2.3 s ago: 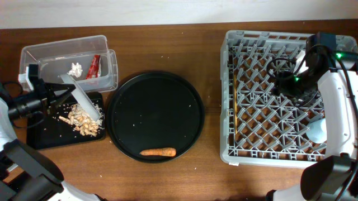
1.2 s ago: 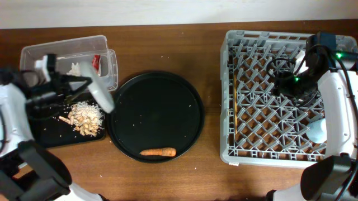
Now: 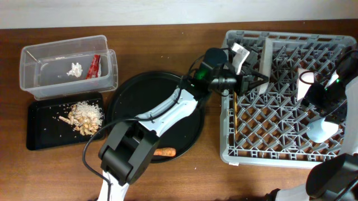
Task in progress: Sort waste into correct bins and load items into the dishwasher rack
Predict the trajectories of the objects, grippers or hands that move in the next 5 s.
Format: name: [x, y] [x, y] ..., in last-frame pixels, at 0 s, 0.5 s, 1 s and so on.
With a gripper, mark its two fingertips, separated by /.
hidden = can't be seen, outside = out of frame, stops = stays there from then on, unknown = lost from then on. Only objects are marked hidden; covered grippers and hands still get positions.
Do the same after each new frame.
grey plate: [266, 66] [257, 67] [248, 67] [247, 82] [254, 80] stops
orange carrot: [158, 152] [158, 152] [158, 152] [158, 152] [158, 152] [158, 152] [158, 152] [161, 148] [164, 134] [161, 126] [109, 123]
round black tray: [156, 117] [156, 117] [156, 117] [156, 117] [156, 117] [156, 117] [156, 117] [157, 113] [162, 102] [164, 100] [165, 100]
robot's left gripper: [267, 79]/[267, 79] [259, 70]/[259, 70] [251, 73]/[251, 73] [240, 82]/[251, 85] [188, 82]/[203, 81] [144, 108]/[170, 109] [144, 148]/[169, 132] [152, 155]/[171, 137] [160, 133]/[165, 128] [159, 129]/[161, 126] [96, 117]/[99, 114]
robot's right gripper: [304, 108]/[325, 119] [304, 108]/[325, 119] [304, 108]/[325, 119] [304, 108]/[325, 118] [304, 107]/[325, 118] [275, 99]/[295, 106] [269, 99]/[290, 104] stops

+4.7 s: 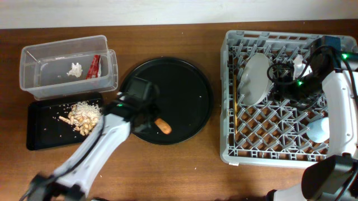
orange carrot: [158, 122] [76, 124] [60, 134] [60, 137] stops
robot's left gripper: [152, 118]/[155, 115] [59, 124]/[61, 121] [51, 136]/[52, 133] [55, 138]/[62, 124] [95, 115]/[121, 107] [89, 126]/[119, 120] [90, 126]/[123, 126] stops
robot's right gripper: [269, 99]/[290, 104] [269, 99]/[290, 104] [269, 99]/[290, 104] [269, 99]/[290, 104] [247, 98]/[272, 99] [250, 110]/[276, 111] [260, 119]/[291, 118] [256, 118]/[286, 118] [263, 124]/[297, 122] [256, 116]/[288, 113] [253, 123]/[283, 120]

